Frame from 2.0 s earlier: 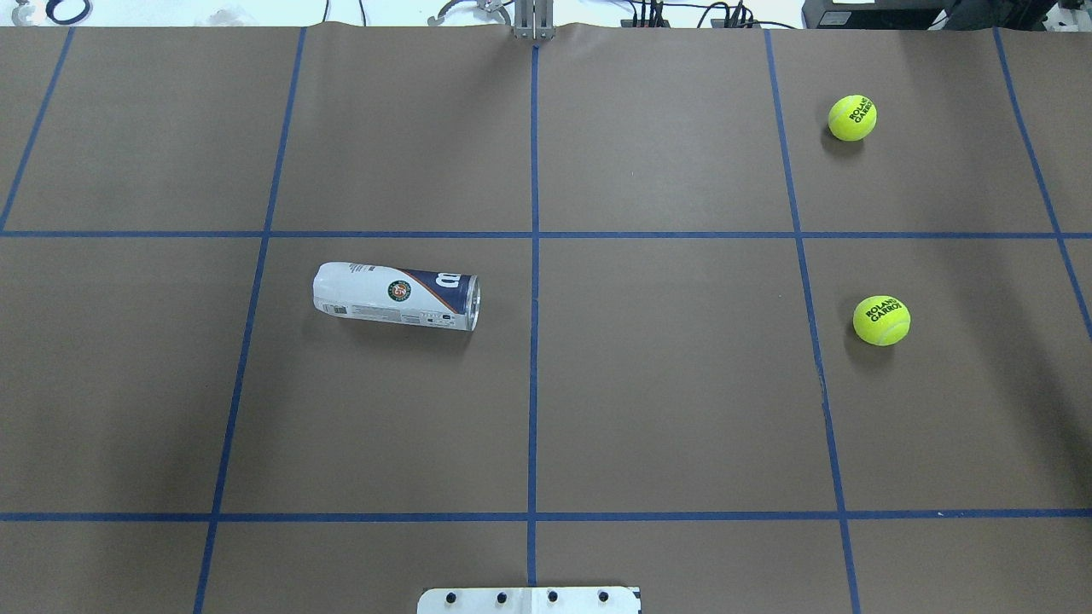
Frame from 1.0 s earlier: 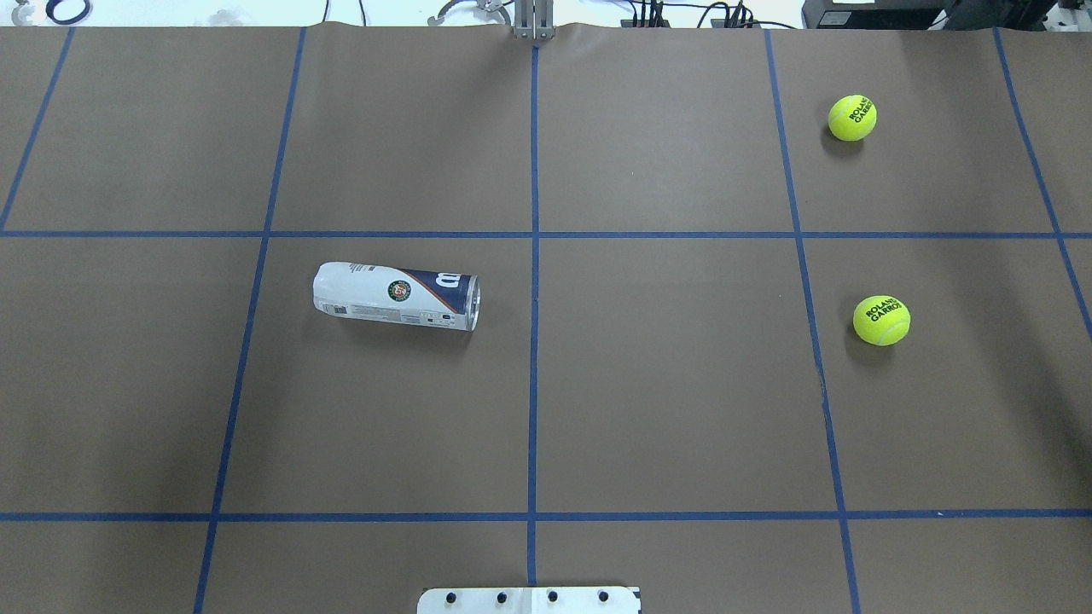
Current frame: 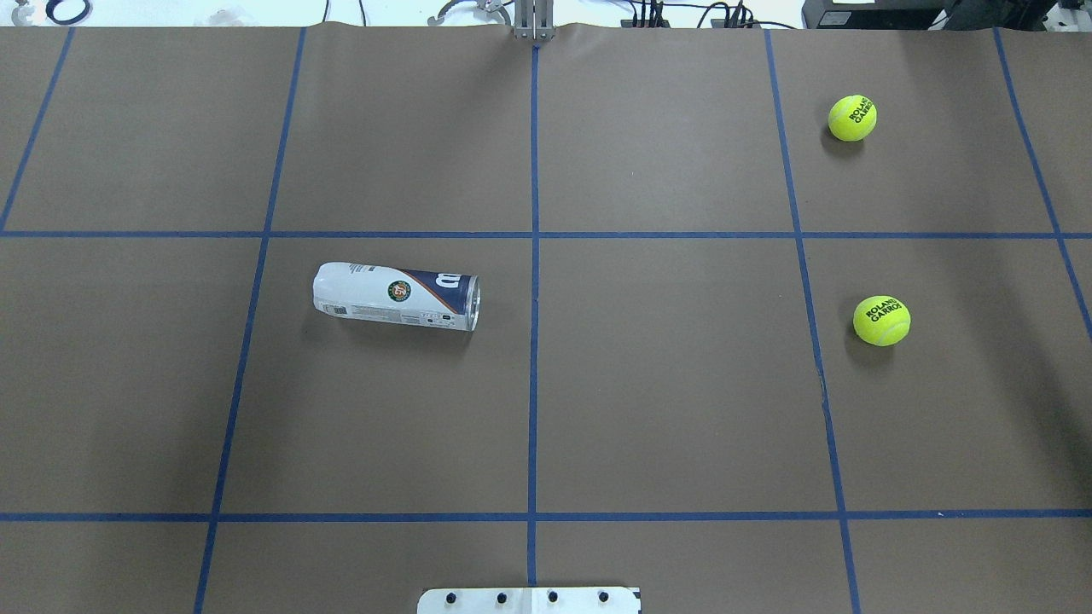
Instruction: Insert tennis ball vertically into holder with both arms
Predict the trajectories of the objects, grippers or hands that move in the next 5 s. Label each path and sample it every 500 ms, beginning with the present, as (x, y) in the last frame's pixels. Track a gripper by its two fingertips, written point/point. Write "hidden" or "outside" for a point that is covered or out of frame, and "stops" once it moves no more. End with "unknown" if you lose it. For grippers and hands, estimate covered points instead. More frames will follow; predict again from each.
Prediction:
robot's left gripper: outside outside (65, 184)/(107, 217) (225, 186)/(261, 230) (352, 224)/(378, 281) (428, 219)/(434, 282) (474, 242)/(470, 304) (483, 263)/(474, 325) (481, 269)/(470, 329) stops

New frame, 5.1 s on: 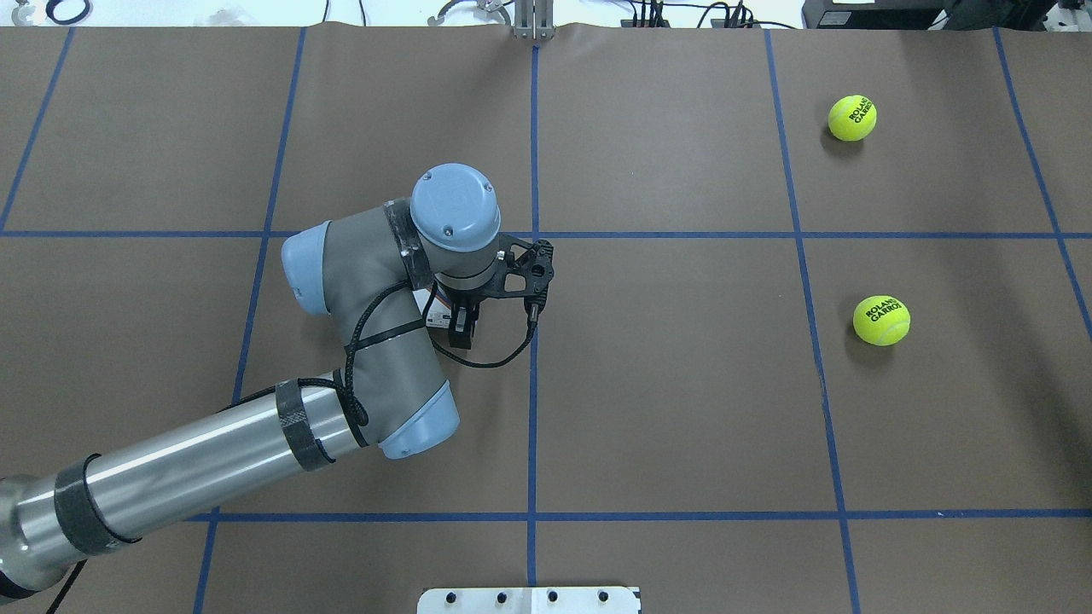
white tennis ball can: (396, 297) (398, 291) (399, 288) (400, 289) (402, 290) (444, 274) (512, 243) (560, 213) (575, 214) (570, 227) (567, 236)
robot's left gripper: (477, 275)/(466, 332) (481, 274)/(471, 331) (481, 275)/(472, 331) (481, 278)/(473, 331) (489, 276)/(481, 326) (522, 240)/(521, 292) (574, 178)/(591, 234) (596, 131)/(629, 185) (594, 149)/(628, 202) (584, 165)/(617, 217) (582, 168)/(615, 220)
robot's right gripper: outside outside outside outside outside outside outside outside (1041, 244)/outside (948, 279)/(1016, 276) (904, 314)/(966, 309)

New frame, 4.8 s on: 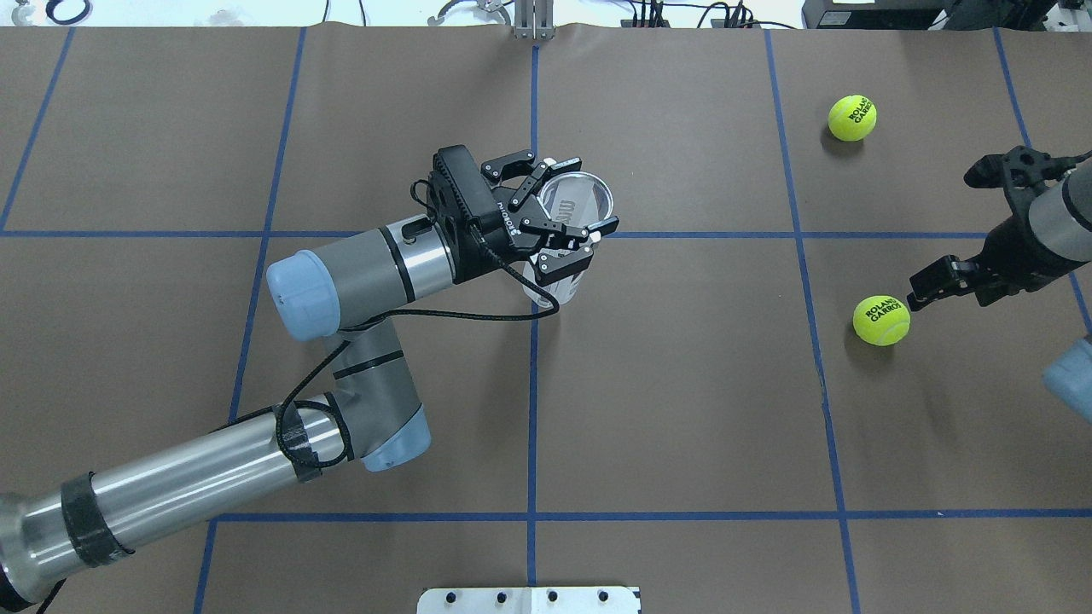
white tennis ball can: (567, 235) (567, 237) (567, 237) (567, 237) (566, 238) (561, 243) (558, 250) (551, 266) (543, 278) stops
yellow tennis ball: (880, 321) (880, 321) (880, 321) (879, 321) (876, 317) (853, 295) (808, 257) (764, 228) (721, 217) (666, 215) (621, 212)
robot's left gripper: (583, 167)/(616, 219) (582, 169)/(614, 221) (581, 169)/(613, 222) (580, 170)/(613, 222) (579, 171)/(612, 223) (573, 177)/(604, 230) (569, 185)/(600, 238) (557, 209)/(586, 263) (551, 215)/(579, 269) stops
robot's right gripper: (912, 304)/(975, 300) (872, 326)/(933, 323) (854, 331)/(912, 327) (845, 323)/(900, 320) (853, 319)/(895, 316) (827, 297)/(869, 296) (770, 246)/(817, 249) (721, 219)/(771, 226) (691, 211)/(742, 219) (636, 209)/(689, 222) (590, 201)/(644, 219)

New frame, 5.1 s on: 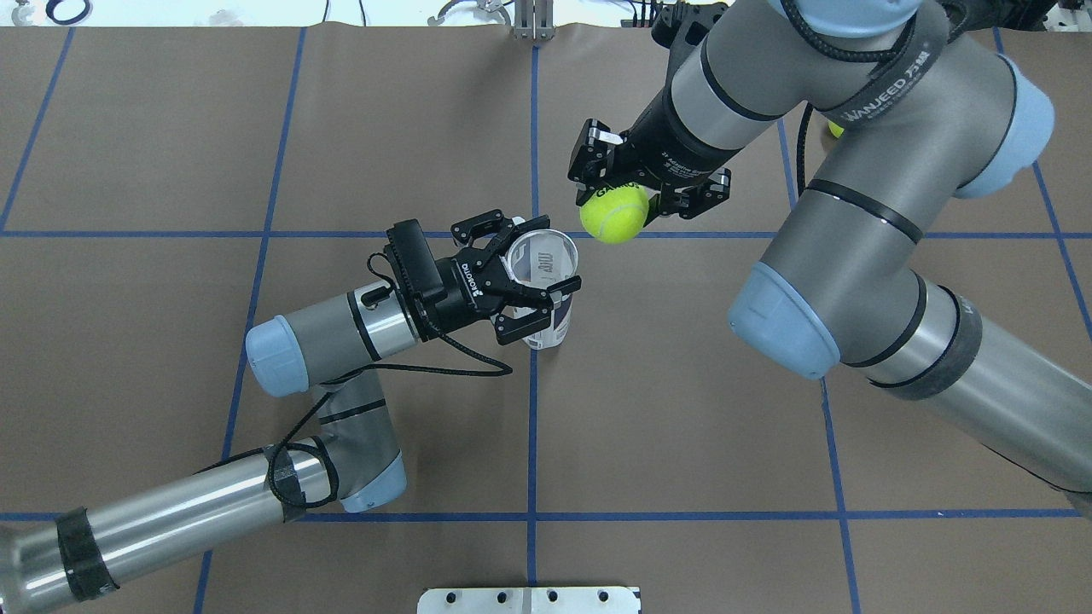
yellow tennis ball: (613, 211) (590, 218) (566, 226) (556, 235) (552, 244) (549, 249) hidden hidden hidden hidden hidden
robot's right gripper: (583, 201)/(637, 219) (558, 206)/(613, 226) (533, 213)/(589, 232) (525, 226)/(581, 244) (522, 234)/(577, 251) (519, 239)/(575, 255) (509, 235)/(586, 257) (575, 204)/(649, 226) (756, 118)/(823, 130) (819, 89)/(880, 95) (821, 95)/(879, 102)

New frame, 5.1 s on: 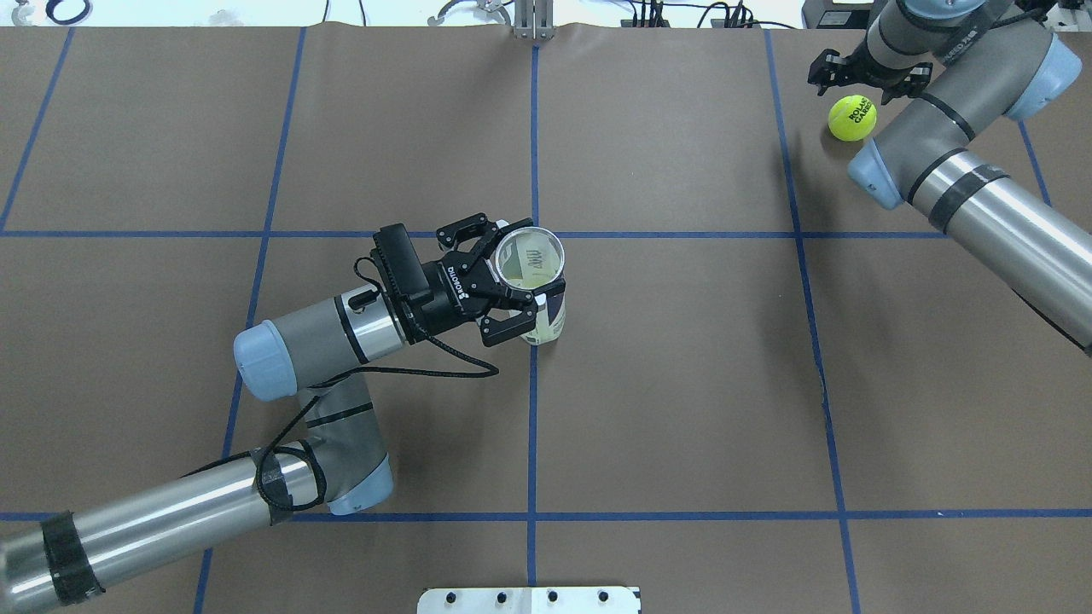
yellow tennis ball: (851, 118) (851, 118) (849, 115) (806, 74) (751, 63) (584, 211) (550, 255) (541, 255) (534, 245) (532, 254) (527, 285)
robot's right gripper: (821, 98)/(879, 105) (827, 110)/(883, 117) (829, 107)/(870, 112) (776, 56)/(817, 67) (661, 88)/(709, 114) (555, 199)/(606, 229) (524, 240)/(577, 268) (518, 238)/(571, 265) (512, 225)/(563, 252) (504, 217)/(575, 254) (504, 213)/(578, 252)

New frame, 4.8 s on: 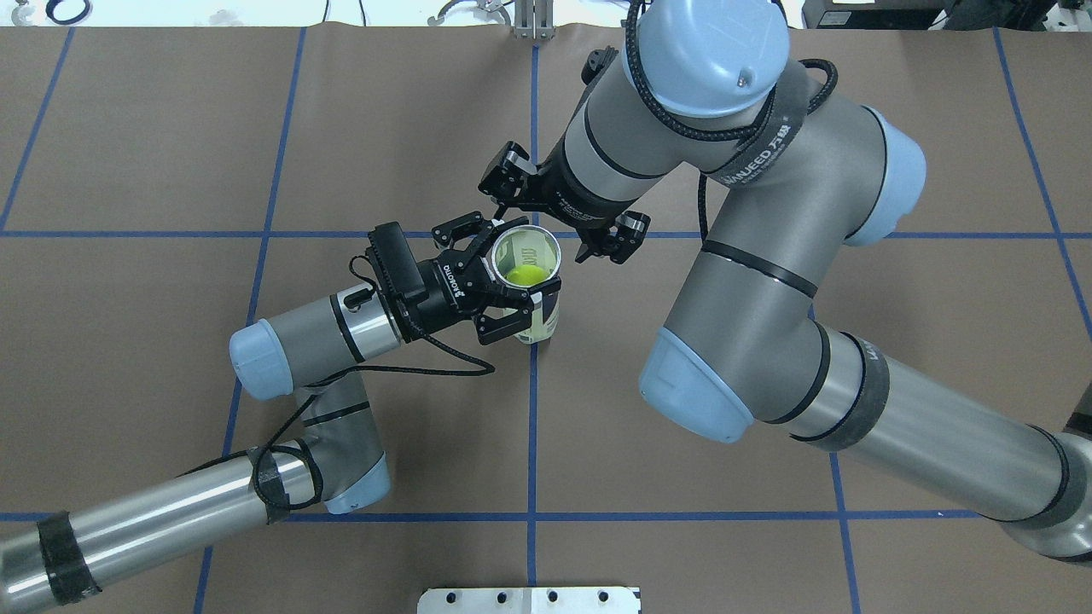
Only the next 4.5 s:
robot's left gripper: (531, 224)/(560, 279) (495, 220)/(526, 282) (362, 177)/(397, 229) (243, 98)/(299, 131) (184, 40)/(246, 67) (85, 54)/(147, 67) outside/(20, 97) outside outside outside
robot's right gripper: (503, 215)/(577, 254) (515, 202)/(589, 241) (596, 183)/(667, 215) (727, 162)/(796, 180) (824, 150)/(893, 156) (911, 142)/(975, 144) (1026, 146)/(1089, 145) outside outside outside

